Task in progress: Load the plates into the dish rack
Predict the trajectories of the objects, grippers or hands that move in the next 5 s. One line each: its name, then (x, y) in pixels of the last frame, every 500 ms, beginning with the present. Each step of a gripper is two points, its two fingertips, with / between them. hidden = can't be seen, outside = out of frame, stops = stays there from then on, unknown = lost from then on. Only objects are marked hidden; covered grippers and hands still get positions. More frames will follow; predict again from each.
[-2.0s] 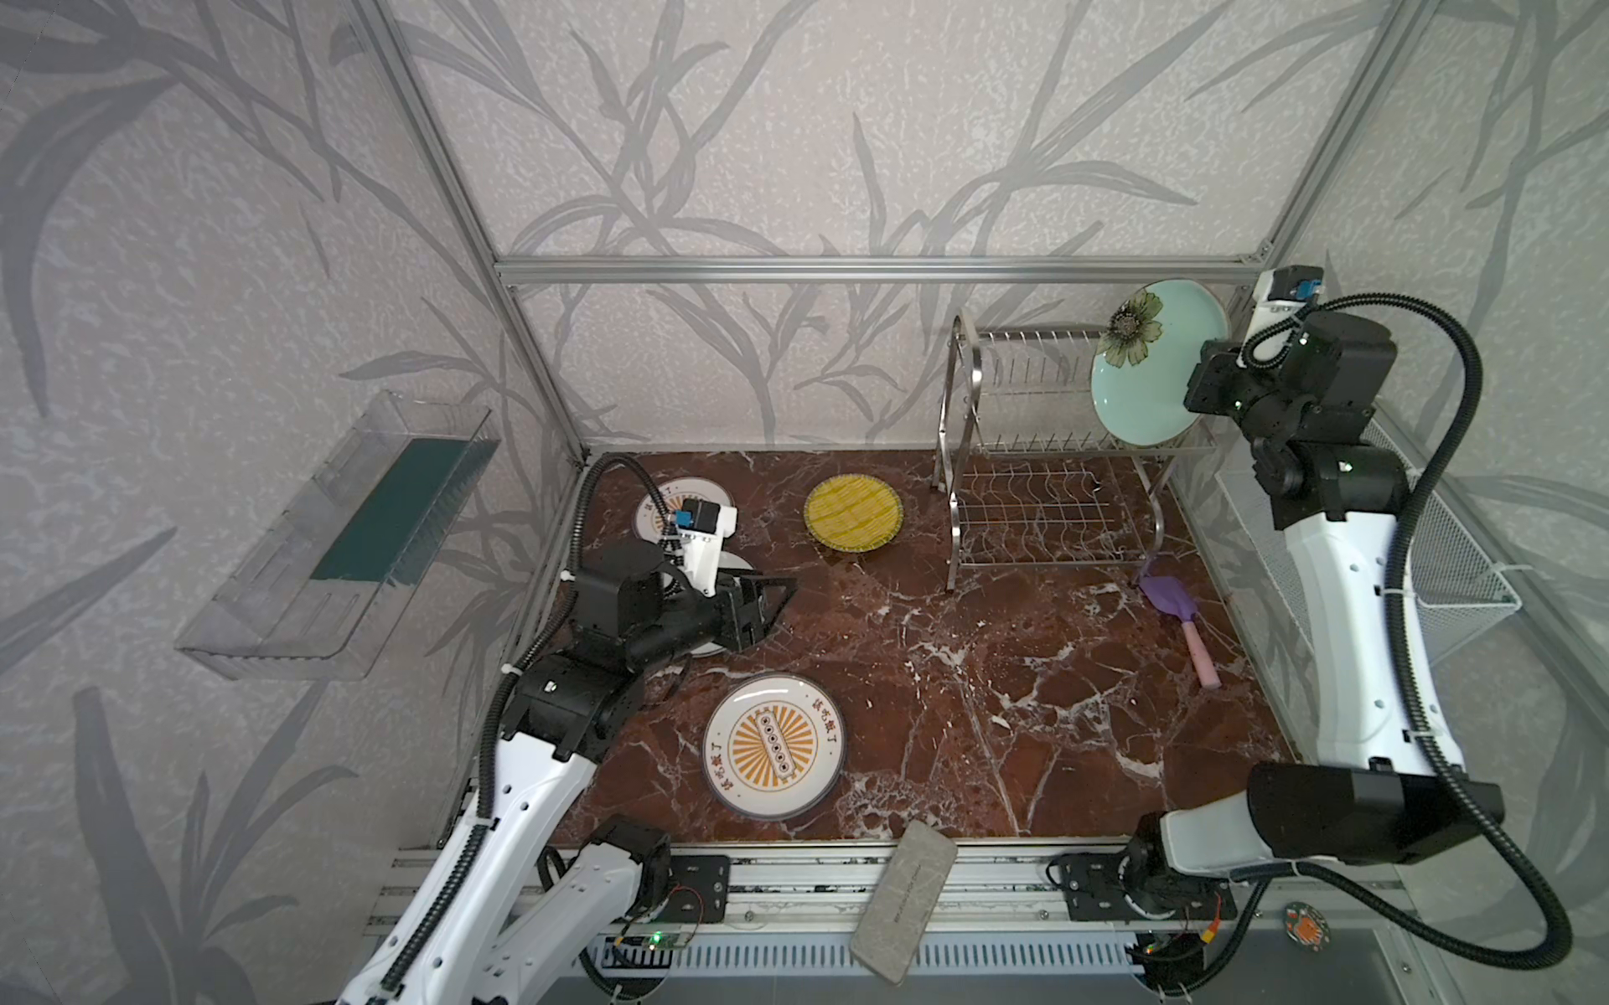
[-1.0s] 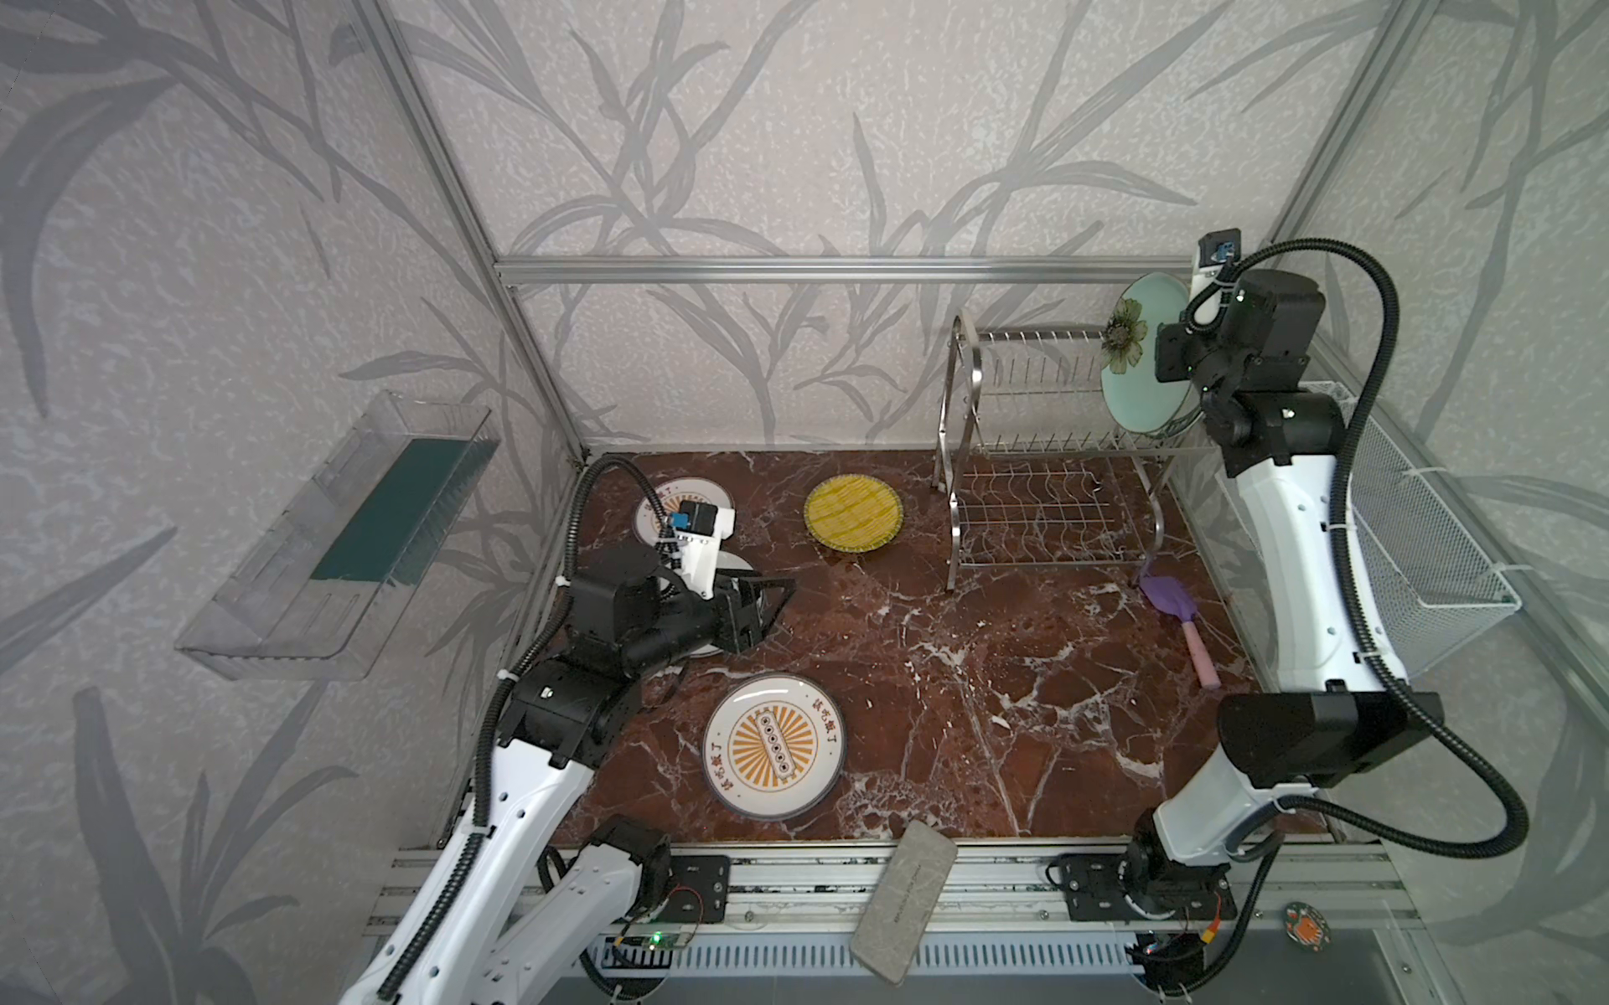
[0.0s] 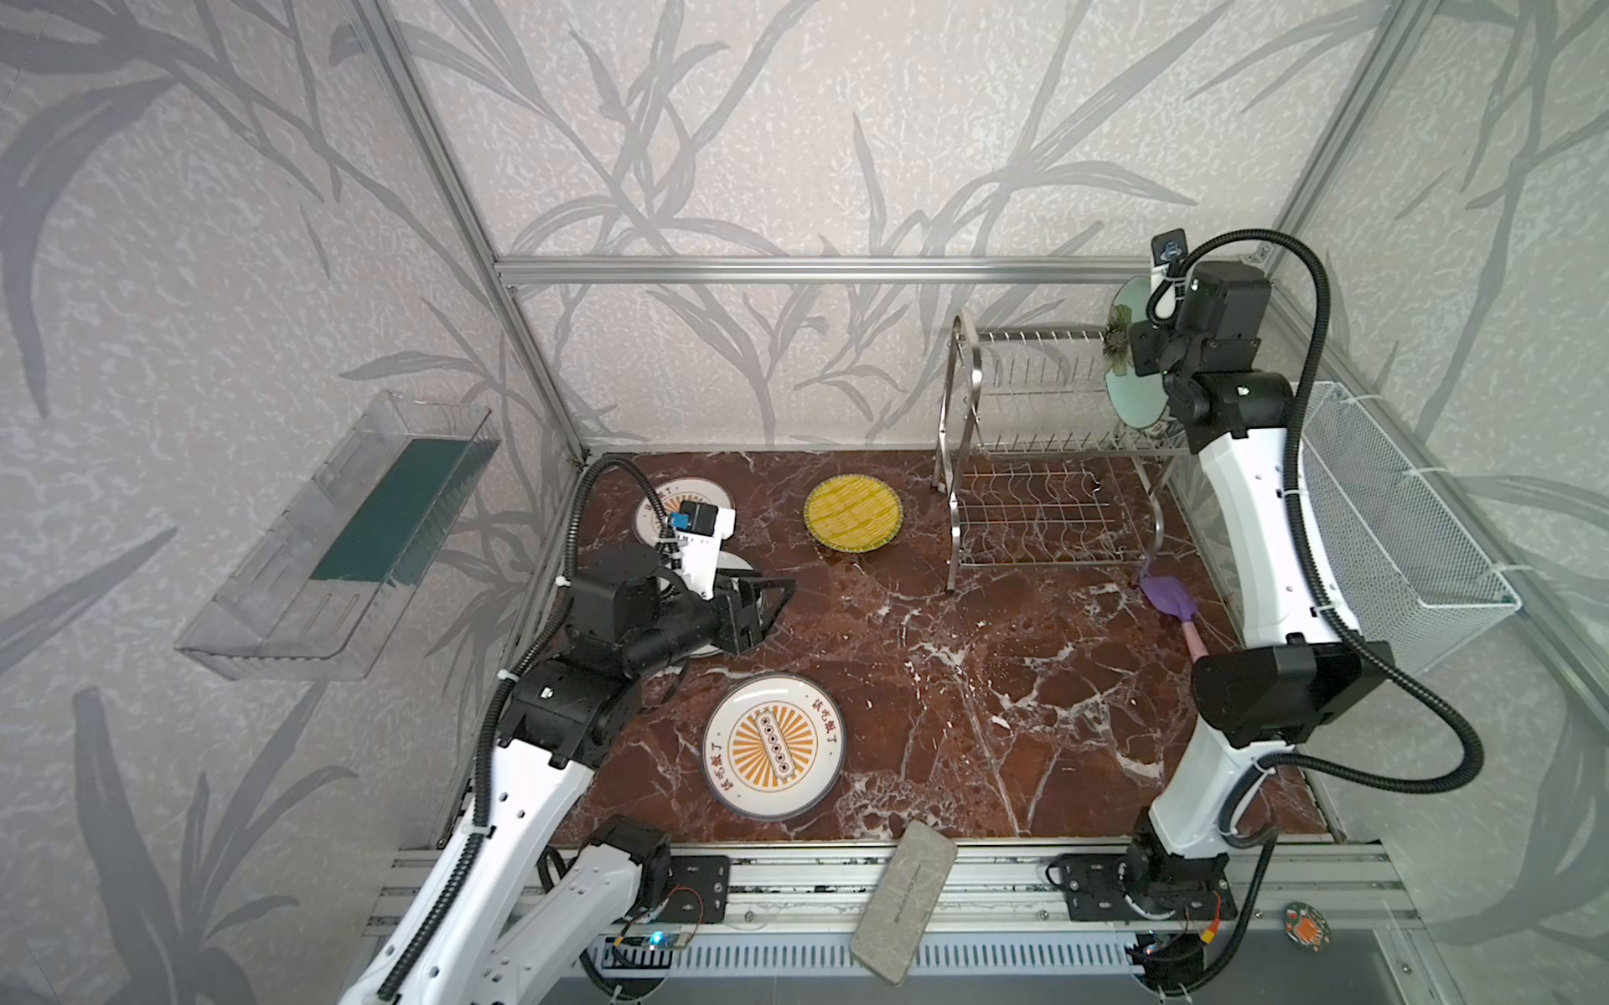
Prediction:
robot's left gripper: (766, 576)/(794, 584) (766, 576)/(794, 584) (766, 576)/(794, 584) (766, 576)/(794, 584) (765, 577)/(793, 584) (765, 577)/(794, 584) (753, 574)/(783, 578) (745, 578)/(775, 580) (744, 597)/(773, 594) (746, 622)/(773, 616) (752, 640)/(778, 630)
robot's right gripper: (1170, 309)/(1179, 307) (1169, 312)/(1177, 310) (1169, 318)/(1177, 316) (1167, 315)/(1184, 311) (1163, 308)/(1201, 300) (1174, 287)/(1244, 280) (1181, 286)/(1251, 286) (1153, 385)/(1209, 387) (1024, 484)/(1065, 481) (951, 566)/(984, 562) (903, 632)/(931, 629)

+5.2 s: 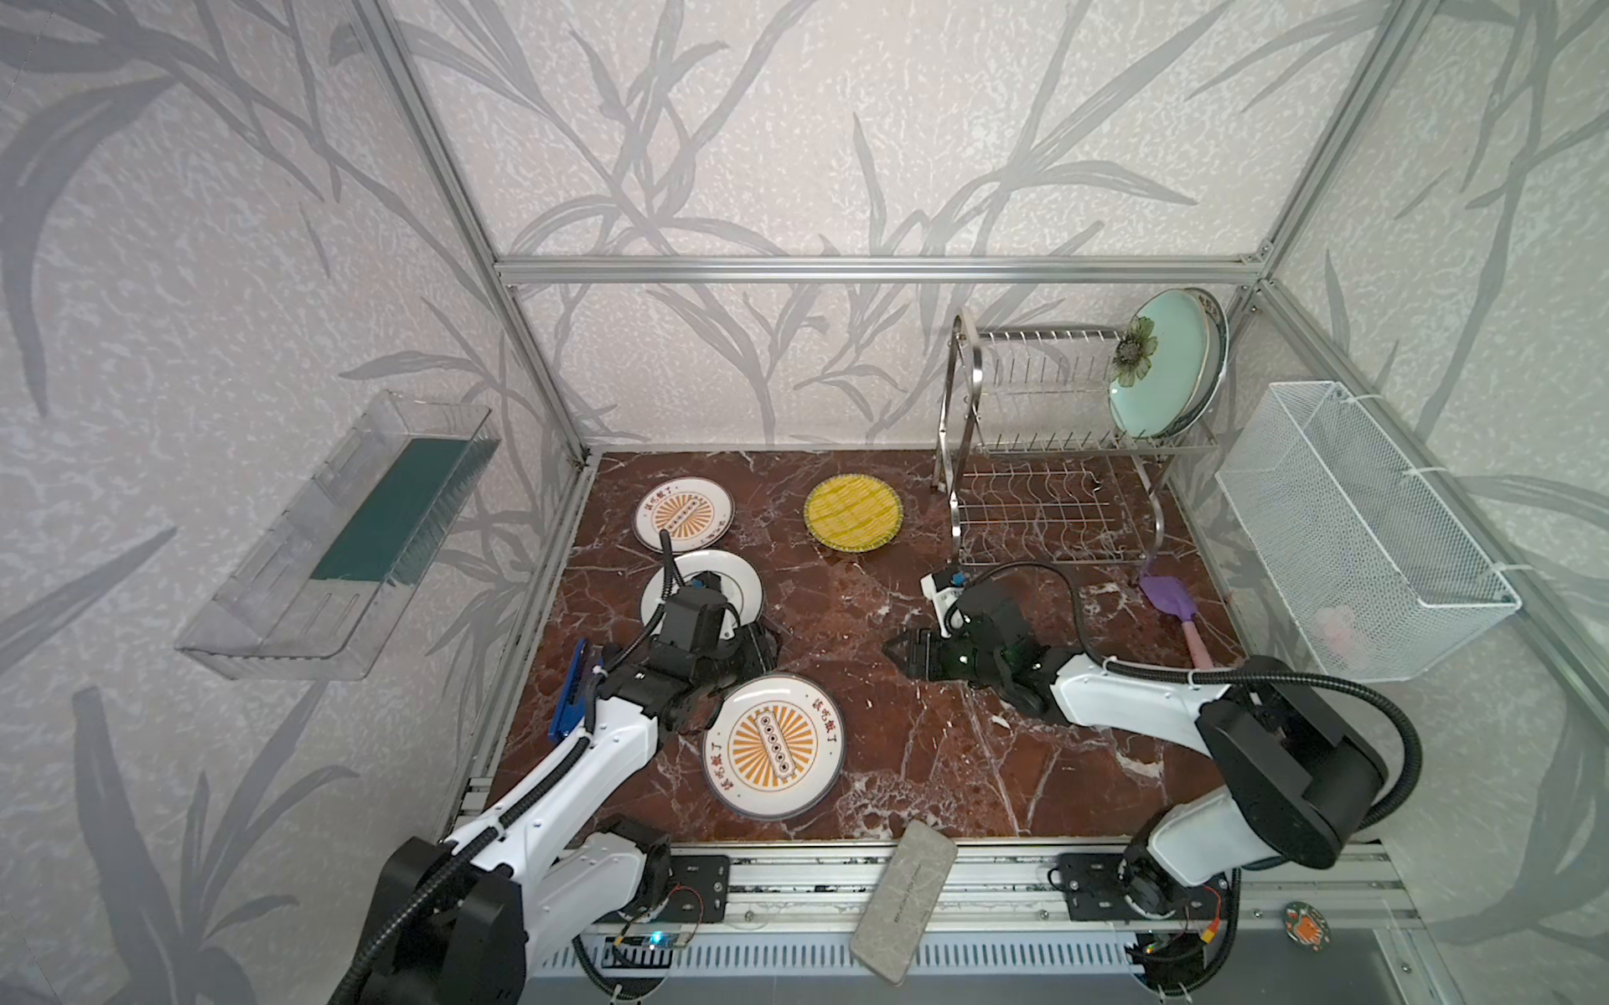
large white plate with orange sunburst: (772, 744) (772, 744) (772, 744) (772, 744) (772, 744) (782, 733) (816, 690) (836, 663) (849, 649) (860, 642) (864, 641)
robot's left gripper: (755, 650)/(780, 640) (758, 652)/(784, 642) (759, 652)/(785, 642) (760, 653)/(786, 643) (760, 652)/(786, 643) (760, 652)/(786, 643) (759, 654)/(786, 643) (765, 646)/(789, 637) (787, 641)/(805, 634) (798, 642)/(812, 637) (803, 641)/(812, 638)
robot's right gripper: (883, 649)/(909, 648) (845, 691)/(868, 689) (830, 710)/(848, 709) (824, 712)/(836, 711) (821, 713)/(829, 713) (829, 698)/(831, 699) (864, 673)/(866, 674) (891, 631)/(893, 632) (903, 632)/(905, 633) (913, 625)/(915, 626) (918, 624)/(921, 625)

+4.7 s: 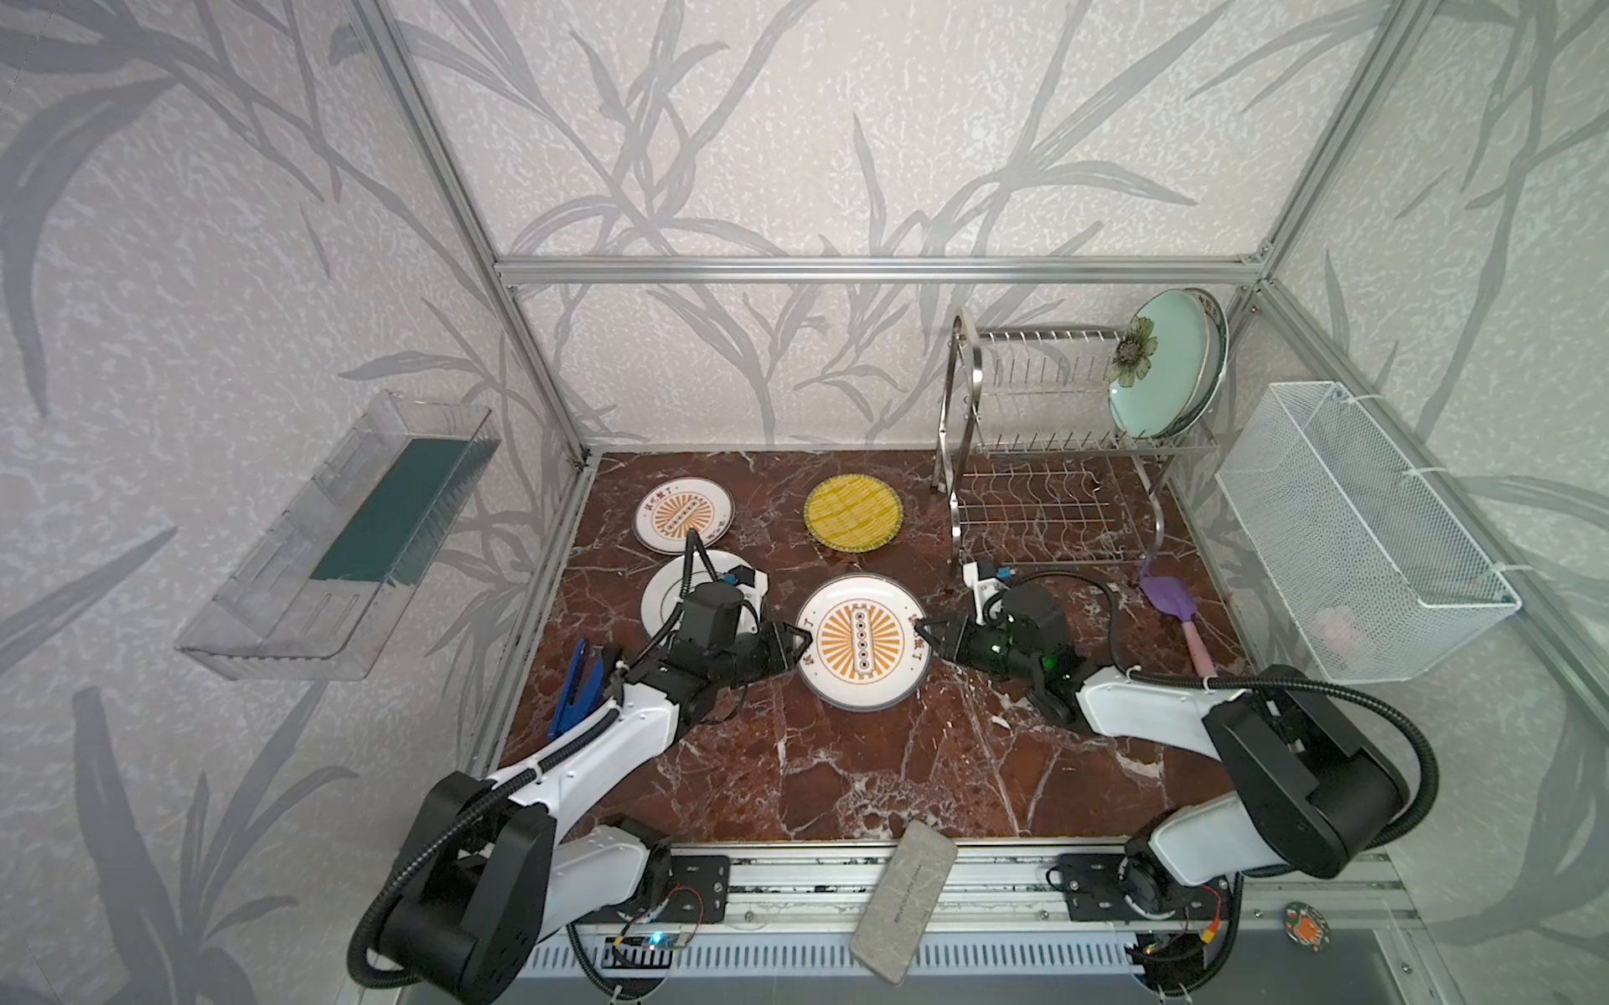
large white plate with orange sunburst: (862, 641) (866, 640) (868, 637) (869, 632) (870, 628) (868, 625) (867, 622) (866, 621) (877, 619) (908, 605) (950, 572)
robot's right gripper: (917, 625)/(919, 626) (919, 623)/(921, 624) (920, 623)/(922, 624) (918, 622)/(926, 625) (910, 618)/(919, 623) (903, 613)/(911, 617) (893, 616)/(897, 618) (894, 612)/(897, 614) (907, 608)/(910, 609) (936, 596)/(939, 598) (980, 574)/(983, 576)

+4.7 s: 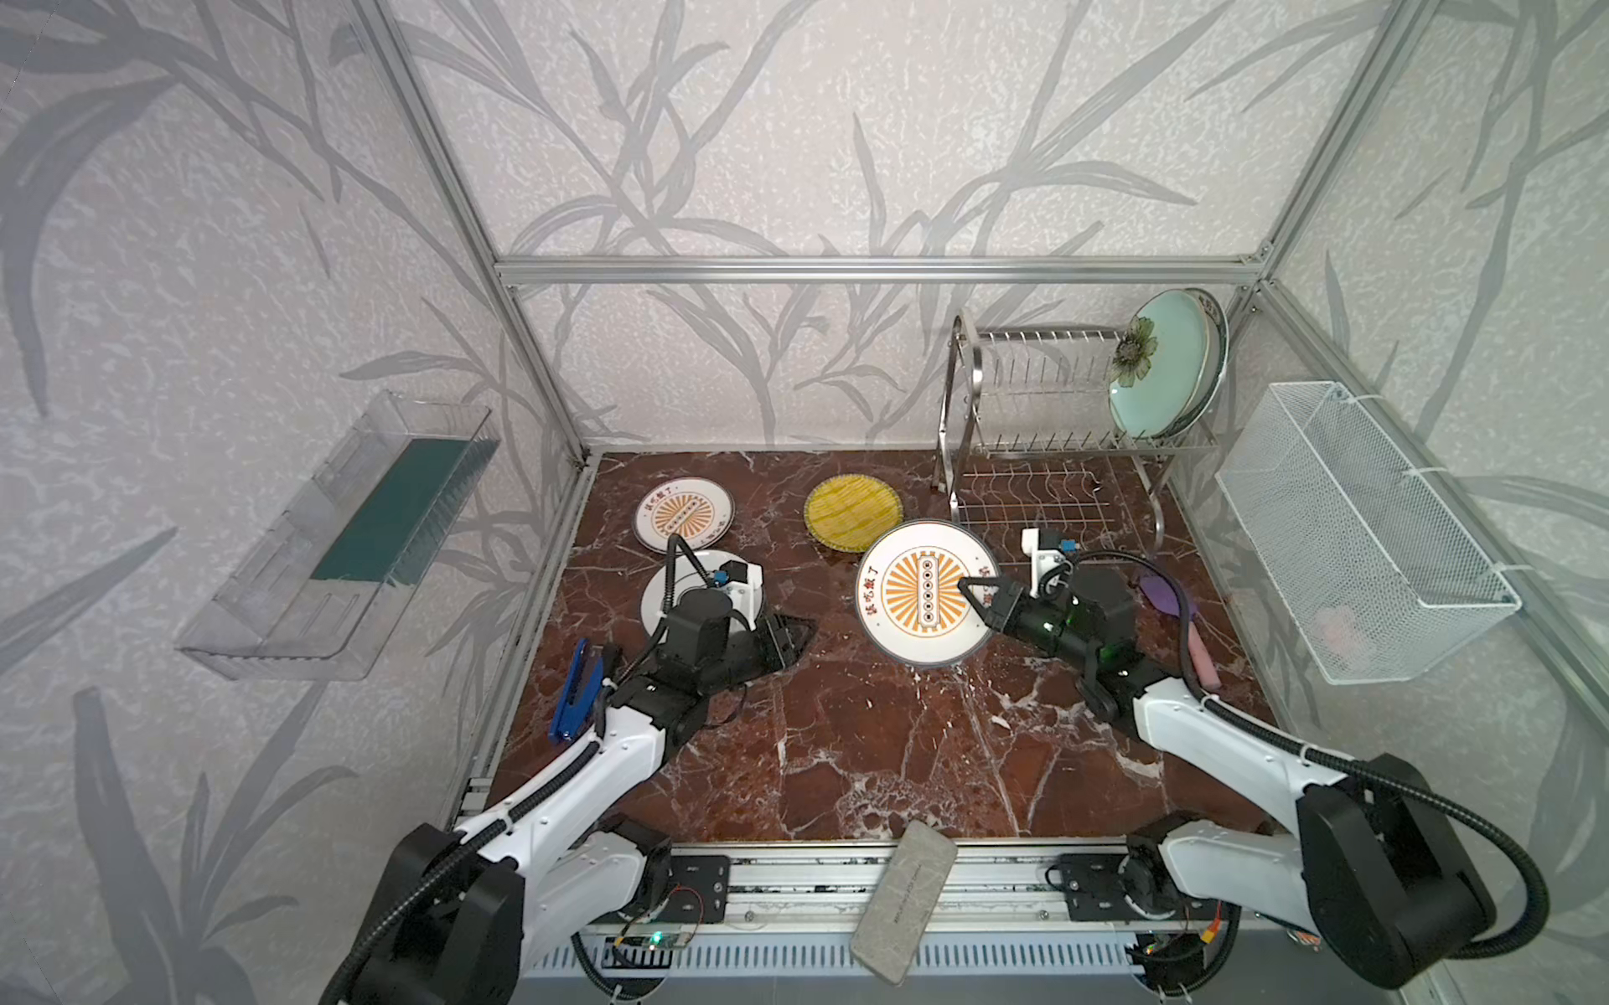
large white plate with orange sunburst: (928, 593) (970, 553) (1012, 513) (1077, 445) (1122, 381) (1133, 354) stops
robot's left gripper: (804, 631)/(816, 626) (807, 632)/(819, 628) (816, 610)/(829, 608) (813, 572)/(828, 574) (794, 570)/(810, 579) stops
robot's right gripper: (959, 583)/(963, 584) (1000, 552)/(1004, 553) (1044, 505)/(1049, 506) (1119, 440)/(1126, 440) (1162, 369)/(1171, 370) (1170, 337)/(1179, 337) (1169, 326)/(1179, 325) (1165, 332)/(1173, 332) stops

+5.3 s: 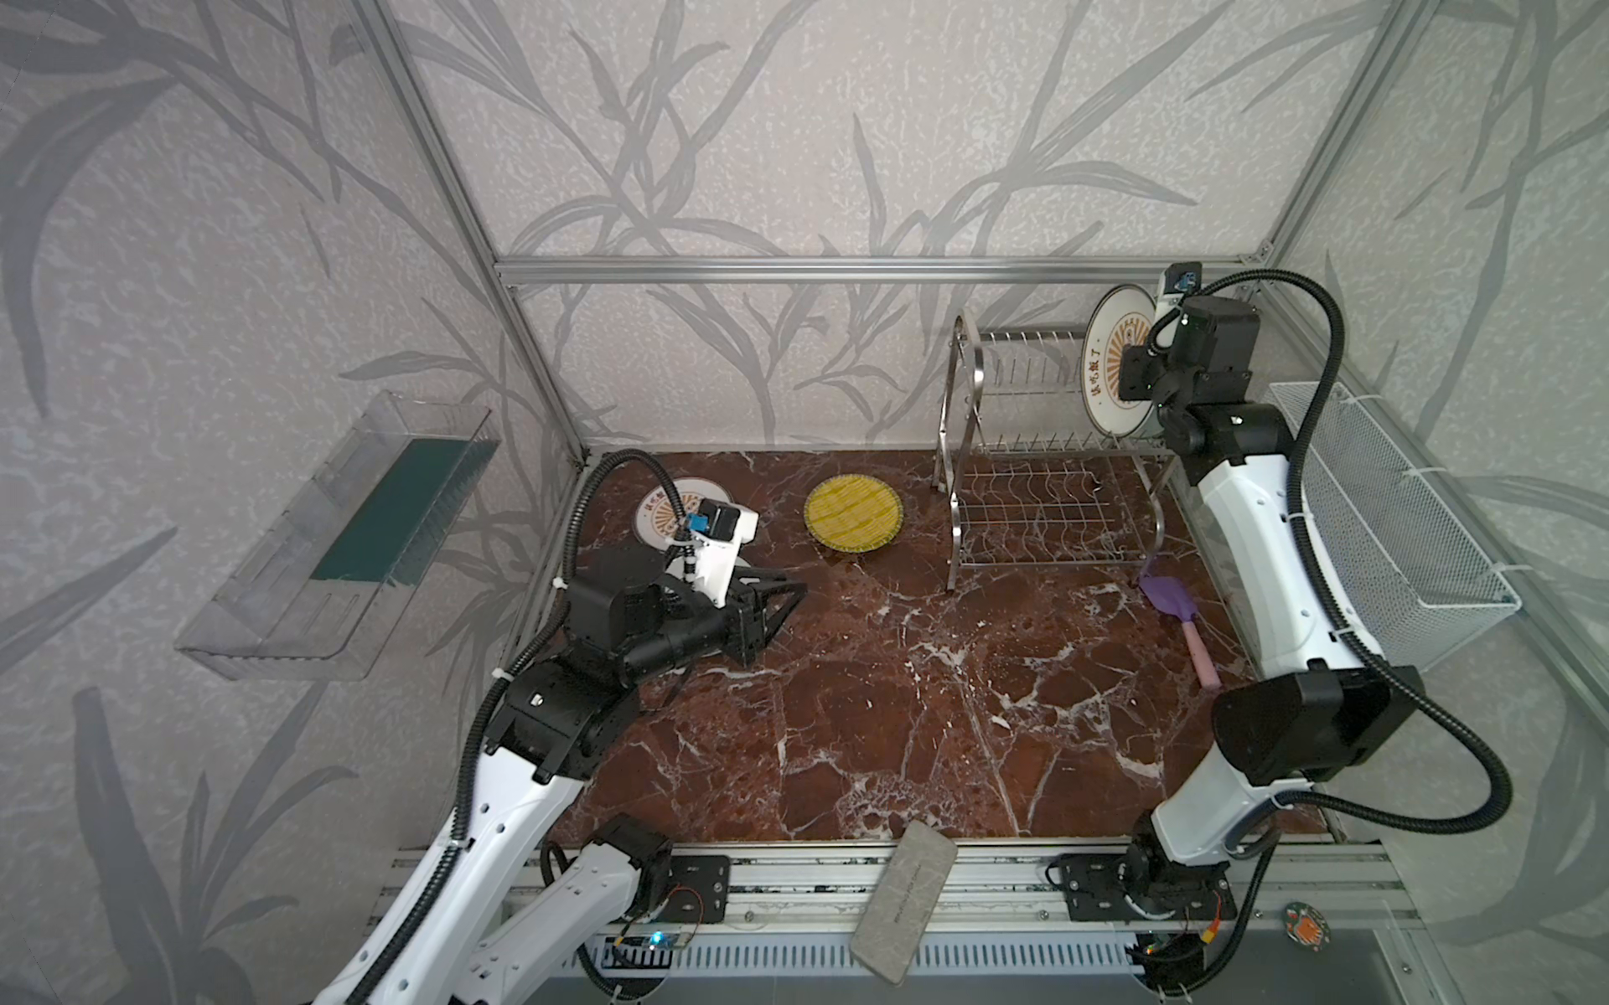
robot's right gripper: (1154, 343)/(1162, 342) (1146, 346)/(1154, 345) (1139, 346)/(1147, 345) (1138, 344)/(1147, 343) (1132, 348)/(1150, 346) (1118, 350)/(1157, 347) (1120, 345)/(1173, 341) (1137, 319)/(1210, 315) (1116, 340)/(1186, 334) (1050, 461)/(1108, 457) (986, 564)/(1029, 561)

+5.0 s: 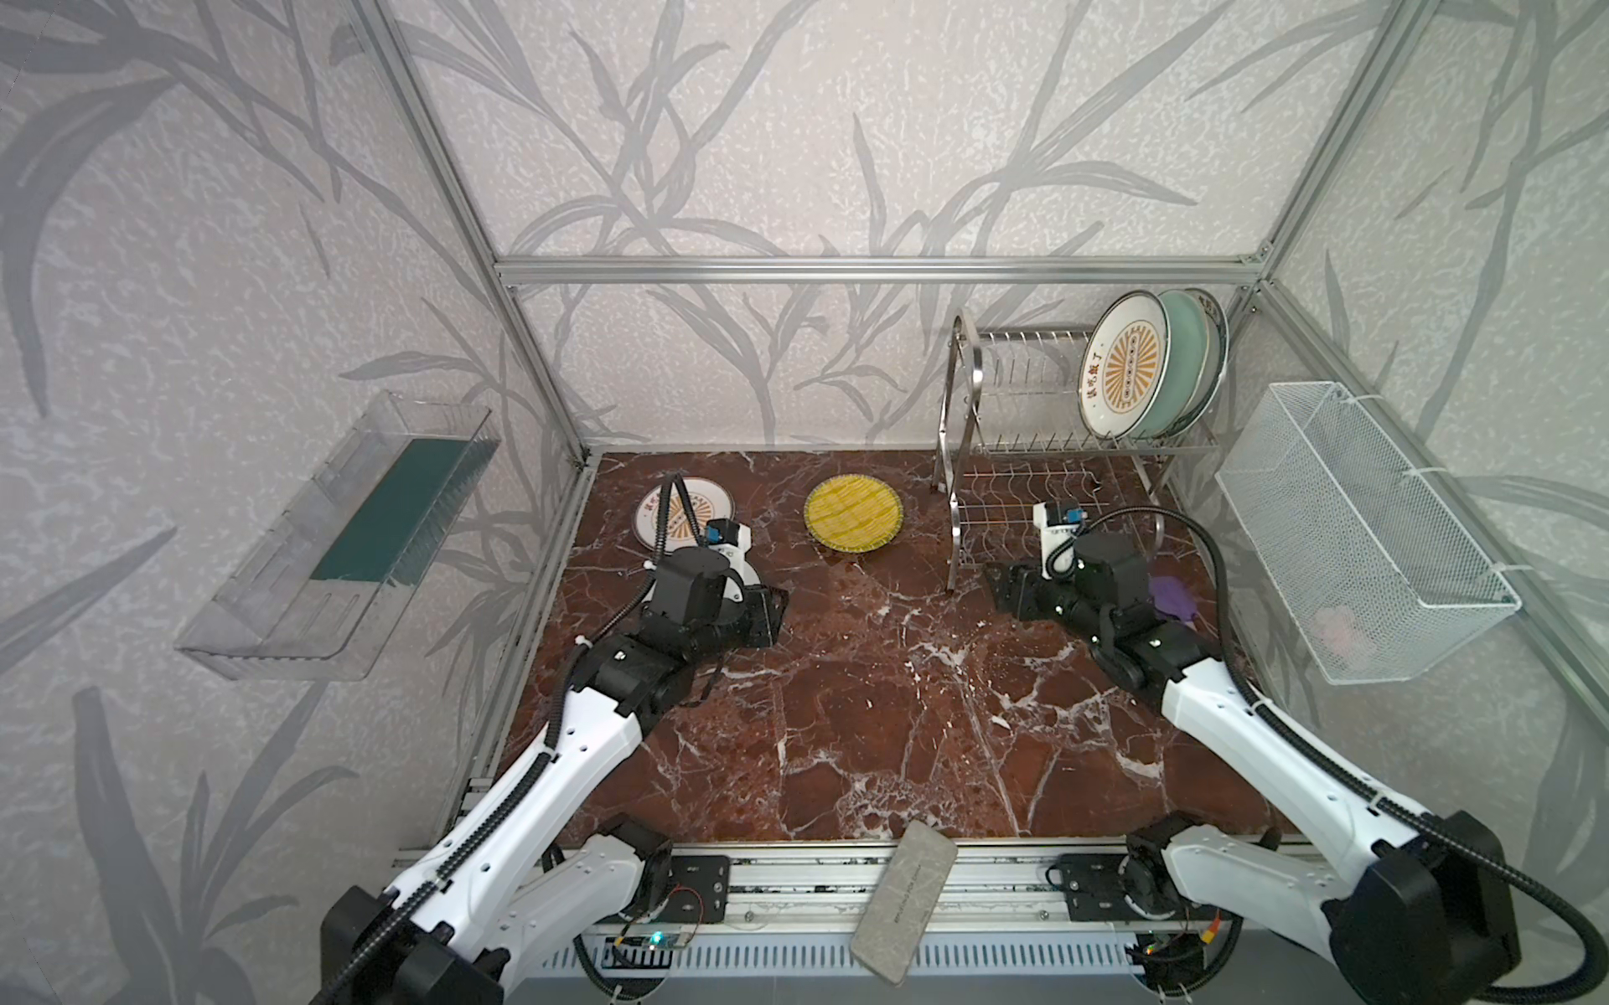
robot's left gripper: (767, 597)/(787, 596) (776, 595)/(795, 591) (777, 566)/(794, 559) (782, 550)/(799, 538) (787, 543)/(802, 530) (799, 538)/(811, 526) (808, 538)/(819, 526) (813, 534)/(822, 524) (816, 529)/(822, 521) stops
robot's right gripper: (986, 564)/(1029, 561) (949, 622)/(987, 618) (954, 627)/(991, 623) (964, 629)/(1003, 626) (973, 628)/(1013, 626) (976, 628)/(1015, 626) (979, 629)/(1018, 627) (982, 627)/(1021, 626) stops

